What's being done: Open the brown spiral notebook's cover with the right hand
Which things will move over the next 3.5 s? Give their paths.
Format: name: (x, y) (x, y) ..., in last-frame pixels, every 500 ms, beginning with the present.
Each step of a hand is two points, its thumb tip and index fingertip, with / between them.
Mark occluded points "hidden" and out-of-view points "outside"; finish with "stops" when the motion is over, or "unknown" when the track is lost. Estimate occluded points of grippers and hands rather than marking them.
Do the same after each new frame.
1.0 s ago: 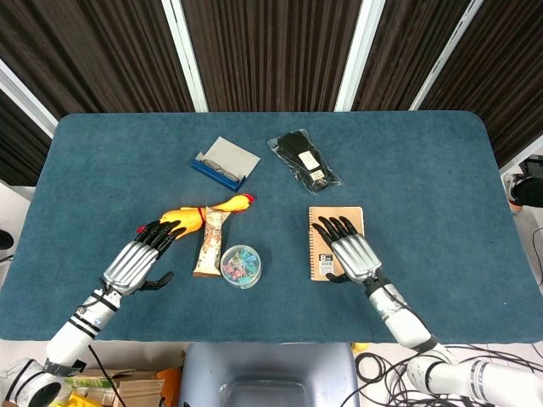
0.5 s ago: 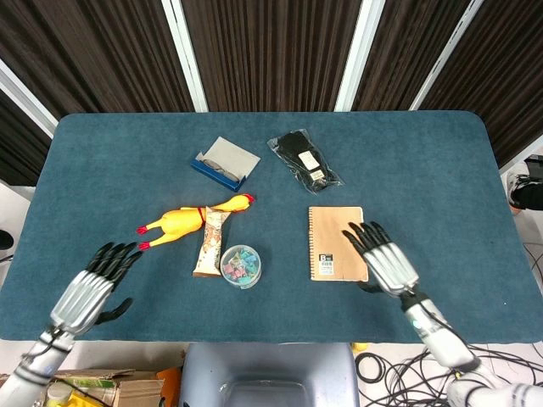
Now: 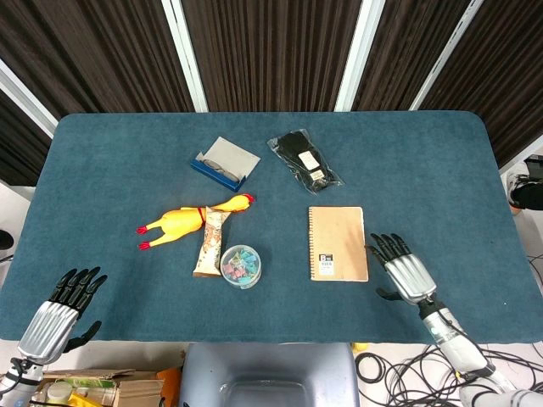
brown spiral notebook: (338, 243) (338, 243) (338, 243) (333, 237) (330, 234) (319, 233) (306, 234) (306, 234)
left robot hand: (100, 322)/(106, 276) (99, 321)/(105, 275) (99, 321)/(105, 276) (98, 321)/(103, 276) (93, 321)/(99, 276) (87, 321)/(90, 274) (74, 317)/(72, 271) (57, 312)/(46, 265)
right robot hand: (377, 290)/(367, 246) (366, 284)/(355, 246) (361, 281)/(352, 242) (354, 270)/(344, 233) (331, 260)/(321, 221) (294, 246)/(283, 203) (269, 242)/(256, 200) (290, 247)/(277, 202)

